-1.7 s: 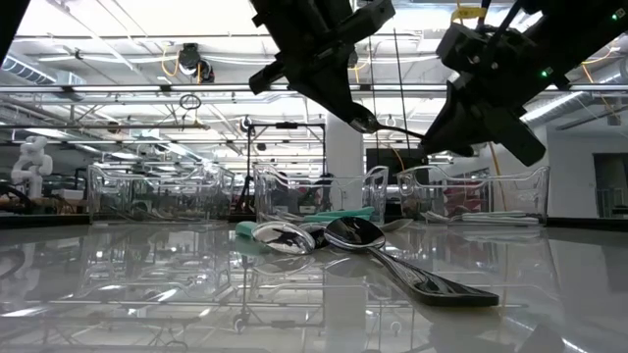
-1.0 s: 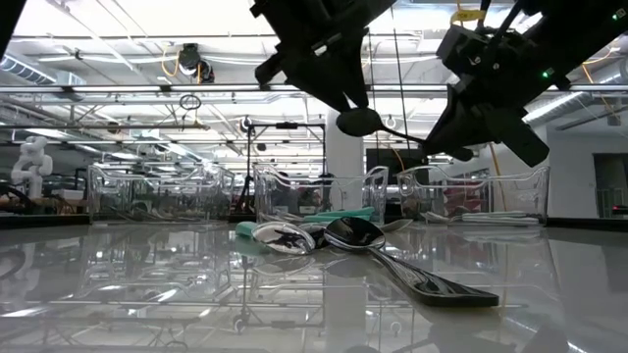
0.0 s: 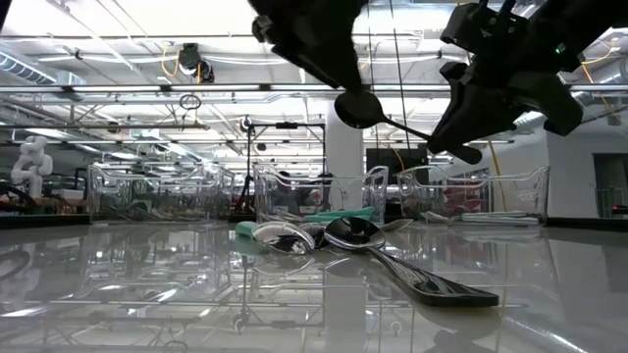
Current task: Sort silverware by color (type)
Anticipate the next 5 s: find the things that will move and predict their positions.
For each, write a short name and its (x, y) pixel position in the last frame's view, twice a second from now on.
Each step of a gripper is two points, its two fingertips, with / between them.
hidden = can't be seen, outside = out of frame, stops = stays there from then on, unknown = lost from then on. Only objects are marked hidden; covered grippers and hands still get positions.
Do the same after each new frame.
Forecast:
small silver spoon: (402, 128) (400, 126) (398, 124) (396, 123) (396, 124) (400, 152) (413, 129) (419, 117) (414, 123) (390, 125) (380, 129)
robot's left gripper: (339, 84)/(358, 90) (342, 96)/(358, 102) (351, 102)/(352, 102) (345, 106)/(360, 109) (350, 111)/(351, 111) (349, 138)/(349, 138) (373, 104)/(374, 104) (369, 107)/(369, 107) (363, 107)/(371, 105) (332, 31)/(337, 35) (313, 44)/(318, 49)
robot's right gripper: (430, 150)/(430, 150) (429, 149)/(429, 149) (427, 147)/(426, 147) (422, 142)/(422, 142) (424, 142)/(421, 138) (431, 151)/(424, 133) (429, 156)/(424, 136) (427, 150)/(426, 147) (427, 154)/(426, 152) (410, 164)/(410, 162) (399, 171)/(398, 170)

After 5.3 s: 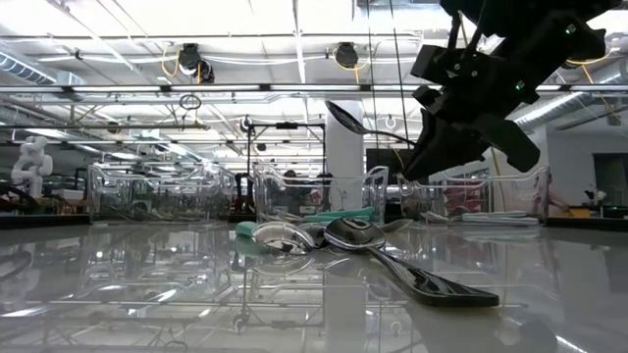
small silver spoon: (377, 132) (376, 135) (376, 165) (376, 178) (367, 168) (350, 158) (333, 149) (303, 134) (235, 102) (194, 103) (182, 127)
robot's left gripper: outside (332, 3)/(333, 8) (263, 25)/(264, 29) (338, 87)/(341, 90) (352, 136)/(365, 154) (373, 156)/(383, 169) (370, 166)/(371, 166) (297, 146)/(296, 146) (232, 91)/(231, 91) (189, 104)/(188, 104) (177, 134)/(177, 134)
robot's right gripper: (406, 178)/(405, 176) (407, 179)/(405, 177) (405, 177)/(405, 177) (406, 178)/(406, 178) (397, 169)/(397, 169) (395, 168)/(395, 168) (394, 167)/(394, 167) (400, 160)/(398, 154) (423, 132)/(420, 128) (431, 135)/(426, 130) (419, 123)/(414, 118)

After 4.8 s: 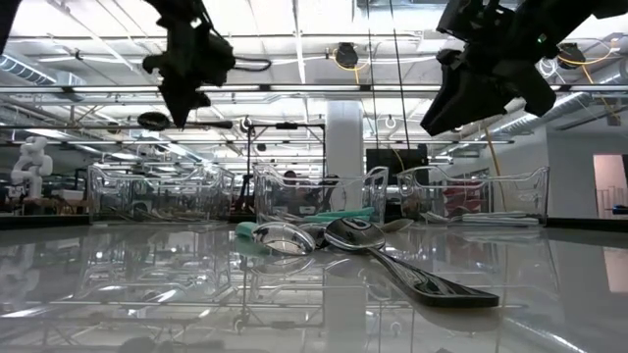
small silver spoon: (182, 123) (182, 135) (182, 147) (183, 163) (176, 179) (172, 200) (171, 211) stops
robot's left gripper: (178, 125)/(178, 125) (174, 142)/(174, 142) (172, 150)/(172, 150) (182, 171)/(182, 171) (178, 180)/(178, 180) (169, 192)/(169, 192) (168, 184)/(168, 184) (221, 120)/(221, 121) (268, 70)/(267, 69) (279, 84)/(276, 84) (254, 160)/(249, 160)
robot's right gripper: (428, 132)/(423, 127) (416, 121)/(410, 114) (412, 117)/(406, 109) (413, 117)/(407, 110) (413, 118)/(407, 111) (414, 118)/(407, 111) (414, 118)/(407, 111) (413, 118)/(408, 111) (423, 124)/(416, 118) (451, 130)/(443, 129) (471, 122)/(461, 124)

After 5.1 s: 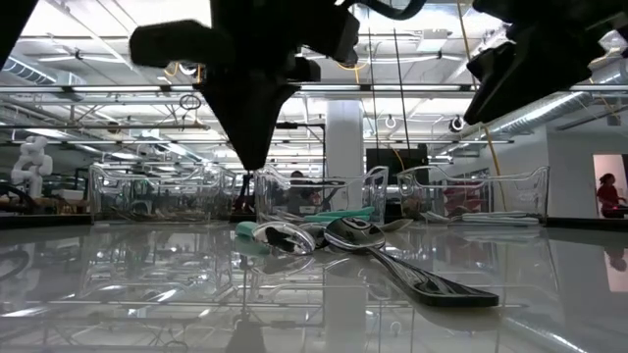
teal-handled spoon: (275, 235) (275, 235) (275, 235) (275, 235) (275, 236) (273, 237) (270, 236) (281, 229) (303, 198) (325, 164) (356, 131)
large silver spoon: (404, 263) (404, 263) (404, 263) (404, 263) (404, 264) (405, 266) (406, 266) (413, 265) (434, 261) stops
robot's left gripper: (257, 166)/(252, 168) (218, 188)/(212, 190) (209, 170)/(205, 173) (236, 183)/(231, 186) (258, 205)/(233, 217) (274, 228)/(248, 244) (267, 261)/(235, 271) (264, 250)/(259, 251) (292, 205)/(288, 206) (318, 167)/(315, 168) (351, 142)/(349, 143)
robot's right gripper: (477, 119)/(466, 122) (503, 109)/(488, 113) (529, 102)/(510, 108) (518, 102)/(500, 106) (515, 102)/(498, 105) (494, 103)/(480, 105) (482, 92)/(469, 95) (483, 94)/(470, 97) (483, 94)/(470, 97) (485, 97)/(472, 99) (491, 107)/(477, 108)

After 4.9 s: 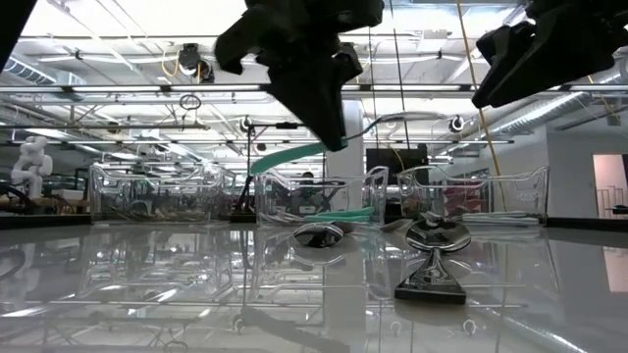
teal-handled spoon: (345, 140) (399, 93) (438, 41) hidden hidden hidden hidden hidden (491, 18) (481, 51) (468, 88)
robot's left gripper: (339, 149)/(337, 150) (395, 102)/(395, 102) (440, 50)/(442, 50) outside outside outside outside outside outside outside outside
robot's right gripper: (488, 102)/(475, 104) (523, 150)/(511, 148) (495, 142)/(484, 141) (483, 79)/(469, 83) outside outside outside outside (470, 28)/(463, 36) (499, 116)/(491, 119) (529, 141)/(520, 145)

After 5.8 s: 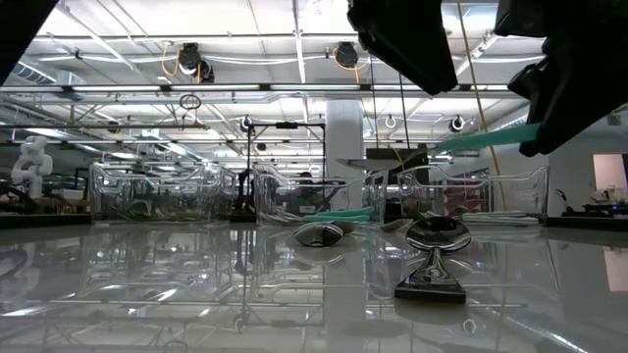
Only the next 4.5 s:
teal-handled spoon: (446, 148) (445, 147) (442, 146) (441, 145) (438, 144) (425, 151) (375, 136) (351, 136) (337, 140) (322, 146)
robot's left gripper: (438, 92)/(449, 89) (439, 121)/(453, 119) (432, 141)/(444, 143) (436, 148)/(446, 148) (436, 156)/(447, 156) (429, 161)/(432, 162) (364, 155)/(365, 157) (344, 127)/(344, 128) (338, 145)/(339, 146) (327, 165)/(327, 165)
robot's right gripper: (535, 150)/(526, 152) (536, 152)/(527, 154) (532, 147)/(522, 150) (531, 147)/(521, 150) (527, 147)/(517, 149) (518, 145)/(503, 147) (562, 151)/(539, 148) (568, 153)/(533, 145) (568, 154)/(531, 146) (552, 148)/(518, 139)

